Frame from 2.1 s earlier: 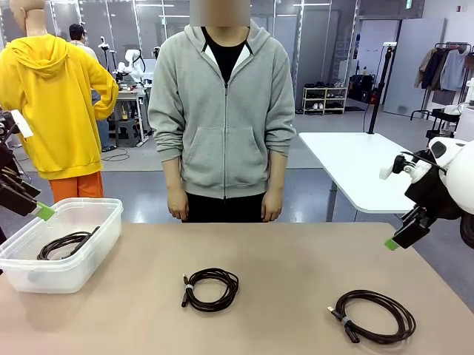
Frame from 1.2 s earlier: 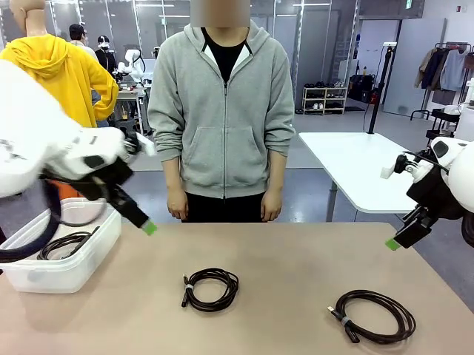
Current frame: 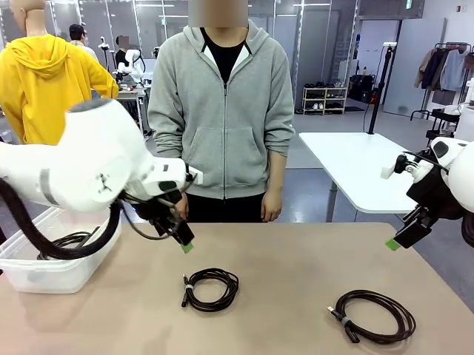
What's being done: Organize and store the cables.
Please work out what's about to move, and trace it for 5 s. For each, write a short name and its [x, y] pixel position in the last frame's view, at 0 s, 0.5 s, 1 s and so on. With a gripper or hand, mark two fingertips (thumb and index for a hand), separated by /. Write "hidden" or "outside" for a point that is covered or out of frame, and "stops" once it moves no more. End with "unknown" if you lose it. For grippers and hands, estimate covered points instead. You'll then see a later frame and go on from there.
small coiled black cable: [211, 290] [211, 290] [211, 290] [211, 290] [211, 290] [210, 288] [210, 280] [211, 259] [209, 254] [190, 245] [126, 225]
robot's left gripper: [188, 249]/[165, 234] [202, 260]/[169, 255] [201, 278]/[167, 278] [201, 283]/[168, 285] [187, 292]/[187, 292] [189, 290]/[184, 290] [192, 278]/[186, 278] [195, 252]/[189, 251] [192, 254]/[186, 253] [178, 241]/[172, 240] [110, 222]/[105, 221]

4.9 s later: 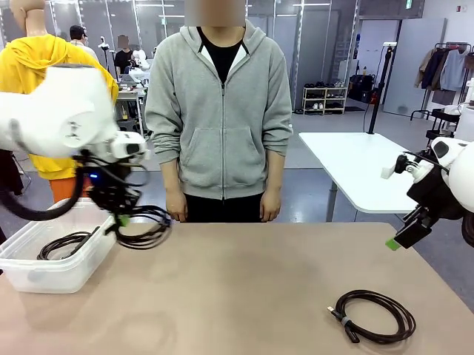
small coiled black cable: [141, 227] [65, 217] [66, 221] [67, 226] [68, 231] [69, 234] [70, 237] stops
robot's left gripper: [127, 223]/[122, 222] [47, 216]/[41, 216] [43, 216]/[37, 216] [51, 231]/[45, 231] [63, 225]/[35, 228] [68, 221]/[36, 224] [67, 221]/[34, 224] [67, 222]/[35, 225] [67, 221]/[35, 225] [69, 214]/[38, 216] [52, 202]/[31, 199]
robot's right gripper: [407, 223]/[391, 246] [407, 223]/[391, 246] [407, 223]/[391, 246] [407, 223]/[391, 246] [407, 223]/[391, 246] [407, 223]/[391, 246] [407, 223]/[391, 246] [407, 223]/[391, 246] [407, 223]/[391, 246] [405, 224]/[389, 248] [386, 245]/[372, 273]

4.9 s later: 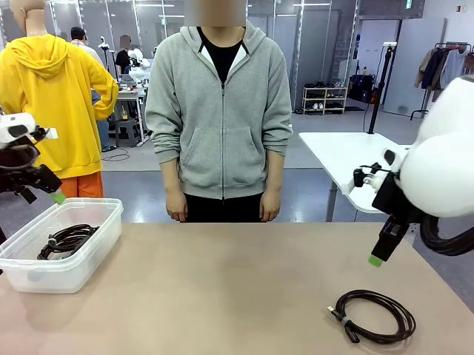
large coiled black cable: [374, 317] [374, 317] [374, 317] [374, 317] [374, 317] [372, 314] [368, 298] [342, 263] [297, 242] [255, 252] [248, 264]
robot's left gripper: [59, 202]/[35, 200] [36, 203]/[26, 192] [35, 207]/[25, 197] stops
robot's right gripper: [389, 239]/[374, 265] [373, 273]/[359, 300] [361, 297]/[338, 317] [360, 312]/[335, 330] [359, 323]/[340, 335] [351, 331]/[345, 334] [348, 328]/[344, 330] [334, 269]/[329, 270] [266, 257]/[261, 258] [234, 266]/[228, 267] [230, 280]/[223, 281]

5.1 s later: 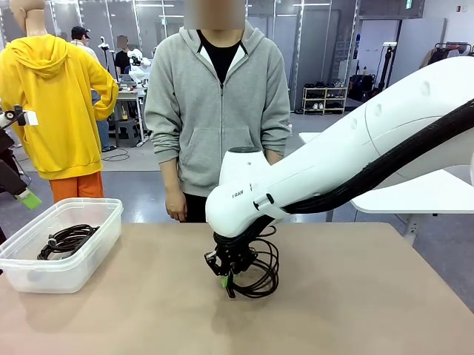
large coiled black cable: [248, 268] [252, 280] stops
robot's left gripper: [36, 206]/[25, 196] [36, 206]/[25, 196] [37, 206]/[27, 196] [86, 209]/[65, 205] [157, 205]/[123, 209] [201, 227]/[167, 229] [207, 228]/[172, 230] [207, 231]/[172, 233] [223, 268]/[185, 271] [234, 277]/[199, 283] [243, 278]/[210, 284]
robot's right gripper: [234, 283]/[221, 285] [235, 287]/[213, 288] [249, 256]/[215, 259] [287, 225]/[259, 230] [356, 218]/[341, 229] [405, 214]/[401, 234] [407, 216]/[405, 238] stops

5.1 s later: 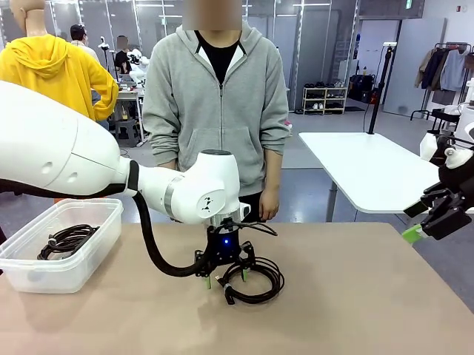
large coiled black cable: [252, 280] [252, 280] [254, 280] [251, 269] [246, 247] [248, 240] [233, 233] [141, 196] [79, 201] [64, 221] [65, 227]
robot's left gripper: [243, 279]/[210, 285] [230, 291]/[227, 291] [232, 291]/[228, 292] [228, 285]/[225, 286] [220, 241]/[214, 240] [222, 238]/[217, 237] [203, 226]/[198, 225] [124, 196]/[119, 196] [57, 202]/[53, 202] [42, 221]/[37, 220] [41, 233]/[33, 233]

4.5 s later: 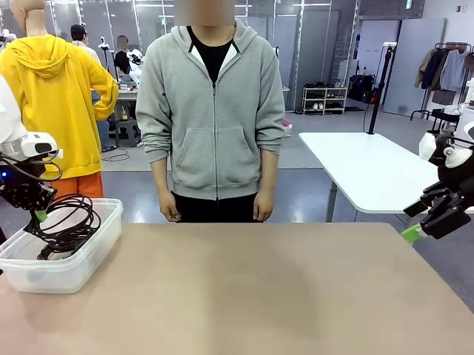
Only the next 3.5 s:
large coiled black cable: [64, 221] [65, 227] [65, 232] [65, 237] stops
hand on the left: [179, 216]/[177, 220] [182, 216]/[180, 221] [186, 217]/[184, 221] [190, 217]/[187, 222] stops
hand on the right: [255, 217]/[259, 220] [258, 218]/[263, 221] [262, 219]/[267, 222] [266, 220]/[271, 223] stops
robot's left gripper: [42, 221]/[37, 220] [41, 233]/[33, 233] [55, 230]/[32, 231] [62, 219]/[29, 221] stops

